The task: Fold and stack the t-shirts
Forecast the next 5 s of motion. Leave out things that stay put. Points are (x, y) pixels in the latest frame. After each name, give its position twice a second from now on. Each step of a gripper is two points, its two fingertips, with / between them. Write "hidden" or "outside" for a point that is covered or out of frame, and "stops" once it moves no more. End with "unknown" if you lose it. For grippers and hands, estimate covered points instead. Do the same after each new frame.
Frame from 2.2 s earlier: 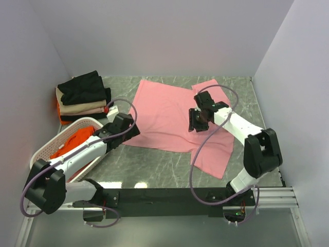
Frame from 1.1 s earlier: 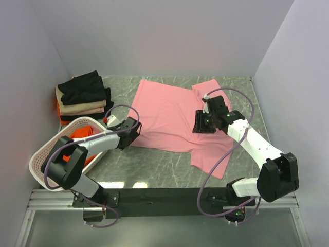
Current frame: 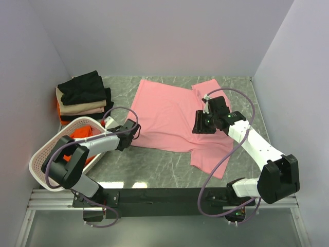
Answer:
pink t-shirt: (182, 122) (182, 122) (182, 122) (183, 122) (183, 122) (183, 122) (186, 122) (189, 119) stops
robot's left gripper: (125, 140)/(126, 140) (125, 138)/(125, 138) (126, 133)/(126, 133) (129, 133)/(129, 133) (129, 132)/(129, 132) (129, 132)/(129, 132) (131, 137)/(131, 137) (139, 140)/(139, 140) (139, 140)/(139, 140) (138, 138)/(138, 138) (134, 136)/(134, 136)
robot's right gripper: (193, 132)/(200, 132) (197, 134)/(204, 134) (208, 137)/(215, 140) (217, 114)/(223, 118) (226, 113)/(232, 116) (230, 113)/(232, 113) (233, 101)/(233, 101) (235, 95)/(235, 95) (229, 97)/(240, 102) (222, 141)/(233, 146) (217, 156)/(227, 162)

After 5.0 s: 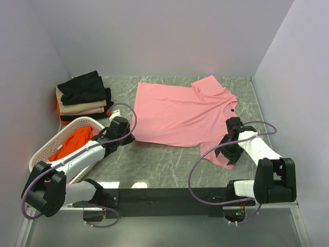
pink t-shirt: (188, 118) (188, 118) (188, 118) (188, 118) (188, 117) (186, 119) (186, 119) (186, 116) (185, 112) (185, 110) (185, 110)
robot's left gripper: (133, 136)/(133, 136) (135, 136)/(135, 136) (134, 135)/(134, 135) (134, 135)/(134, 135) (132, 136)/(132, 136) (130, 143)/(130, 143) (132, 139)/(132, 139) (139, 124)/(139, 124) (137, 119)/(137, 119) (134, 116)/(134, 116) (134, 114)/(134, 114)
robot's right gripper: (217, 157)/(227, 164) (223, 162)/(232, 169) (225, 167)/(228, 170) (226, 168)/(226, 168) (229, 160)/(229, 160) (237, 154)/(237, 154) (235, 143)/(235, 143) (228, 127)/(228, 127) (226, 116)/(226, 116) (228, 107)/(228, 107) (228, 108)/(228, 108)

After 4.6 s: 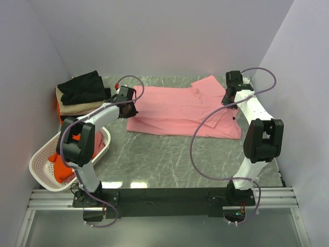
robot's left gripper: (134, 114)/(134, 114) (134, 114)/(134, 114) (127, 109)/(142, 105) (162, 118)/(178, 117) (167, 125)/(182, 124) (167, 126)/(182, 125) (166, 128)/(181, 127) (164, 125)/(179, 123) (160, 130)/(176, 129) (161, 130)/(177, 128) (165, 129)/(180, 127)
robot's right gripper: (229, 107)/(229, 107) (228, 108)/(228, 108) (226, 101)/(234, 104) (207, 125)/(215, 127) (207, 126)/(214, 128) (210, 125)/(215, 127) (213, 117)/(213, 117) (210, 106)/(210, 106) (204, 106)/(208, 106) (211, 105)/(217, 106) (211, 105)/(217, 106)

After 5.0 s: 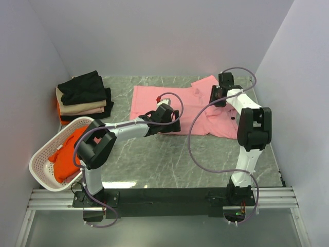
robot's left gripper: (165, 129)/(180, 127) (164, 129)/(180, 128) (163, 131)/(179, 130) (163, 132)/(178, 131) (162, 133)/(177, 131) (162, 133)/(177, 131) (153, 125)/(169, 122) (131, 131)/(146, 126) (135, 127)/(149, 122) (131, 129)/(146, 124) (124, 131)/(137, 125)
robot's right gripper: (210, 105)/(216, 106) (206, 105)/(212, 106) (203, 105)/(208, 106) (204, 107)/(207, 107) (204, 108)/(204, 108) (197, 105)/(199, 105) (201, 105)/(208, 105) (230, 116)/(235, 119) (230, 120)/(235, 122) stops

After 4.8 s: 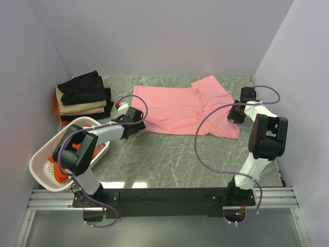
pink t-shirt: (185, 109) (185, 109) (184, 110) (181, 112) stops
robot's left gripper: (126, 132)/(140, 125) (126, 130)/(132, 127) (129, 129)/(129, 129) (125, 135)/(126, 135) (121, 129)/(134, 123) (128, 124)/(142, 118) (129, 120)/(143, 114) (127, 118)/(135, 115) (128, 117)/(129, 117) (124, 118)/(125, 118) (123, 118)/(126, 117)
robot's right gripper: (229, 119)/(234, 122) (228, 119)/(233, 122) (228, 119)/(233, 122) (230, 121)/(235, 124) (227, 107)/(232, 110) (216, 109)/(221, 110) stops

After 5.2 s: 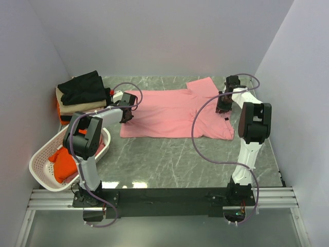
robot's left gripper: (123, 118)/(126, 117) (123, 119)/(126, 118) (121, 119)/(124, 118) (119, 120)/(124, 118) (115, 120)/(126, 115) (119, 126)/(126, 123) (123, 124)/(123, 124) (120, 126)/(126, 123) (126, 112)/(140, 107) (142, 119)/(155, 116) (140, 121)/(153, 117)
robot's right gripper: (216, 111)/(220, 112) (218, 112)/(218, 112) (221, 111)/(221, 111) (224, 110)/(224, 110) (224, 110)/(224, 110) (225, 110)/(225, 110) (226, 111)/(226, 111) (225, 110)/(227, 111) (221, 108)/(227, 110) (201, 120)/(206, 121) (198, 133)/(203, 134)

